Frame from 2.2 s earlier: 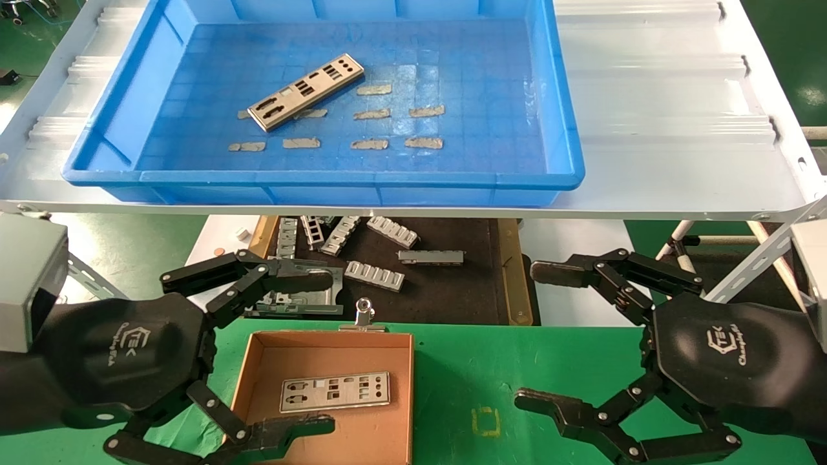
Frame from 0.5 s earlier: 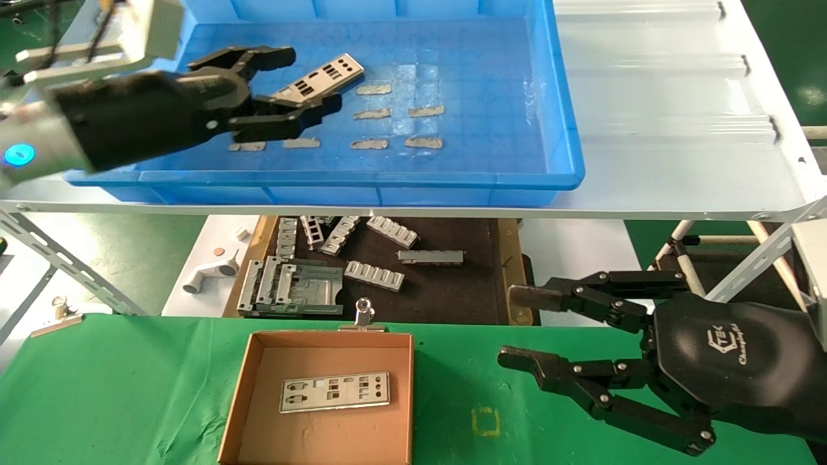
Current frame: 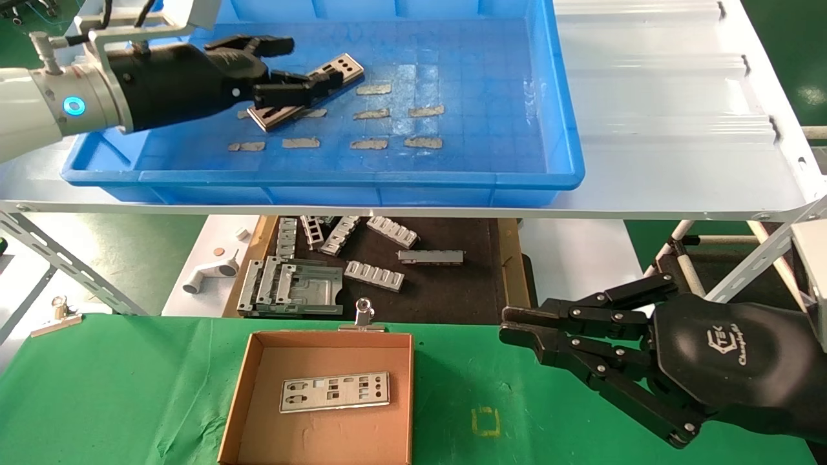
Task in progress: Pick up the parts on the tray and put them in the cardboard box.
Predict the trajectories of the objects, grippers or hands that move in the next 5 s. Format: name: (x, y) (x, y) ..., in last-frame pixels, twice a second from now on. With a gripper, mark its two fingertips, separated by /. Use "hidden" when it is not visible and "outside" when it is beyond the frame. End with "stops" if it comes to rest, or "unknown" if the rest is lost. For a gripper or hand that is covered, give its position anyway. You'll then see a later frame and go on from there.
metal I/O shield plate: (306, 90) (306, 90) (306, 90) (305, 90) (304, 87) (309, 77) (320, 62) (324, 184) (328, 306) (333, 380) (337, 381)
left gripper: (293, 45)/(342, 78) (288, 53)/(340, 85) (292, 56)/(341, 88) (304, 59)/(342, 84) (314, 59)/(339, 77) (323, 48)/(344, 73) (339, 30)/(354, 71) (346, 155)/(357, 196) (353, 281)/(359, 321) (359, 358)/(361, 397) (361, 362)/(362, 396)

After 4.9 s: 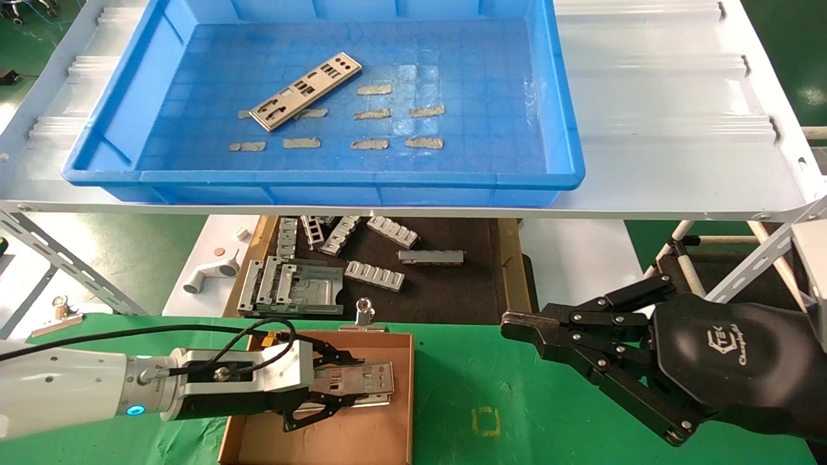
left gripper: (362, 362)/(362, 397) (359, 362)/(360, 395) (360, 368)/(362, 403) (357, 365)/(361, 401) (348, 352)/(355, 407) (347, 326)/(358, 400) (352, 313)/(366, 399) (351, 294)/(367, 388) (345, 278)/(359, 390) (339, 279)/(347, 407) (332, 280)/(334, 423)
right gripper: (503, 320)/(501, 328) (503, 320)/(501, 328) (503, 320)/(501, 328) (503, 320)/(501, 328) (503, 320)/(501, 328) (503, 320)/(501, 329) (504, 312)/(500, 338) (512, 292)/(501, 361) (526, 275)/(510, 390) (529, 273)/(513, 394) (532, 272)/(515, 397)

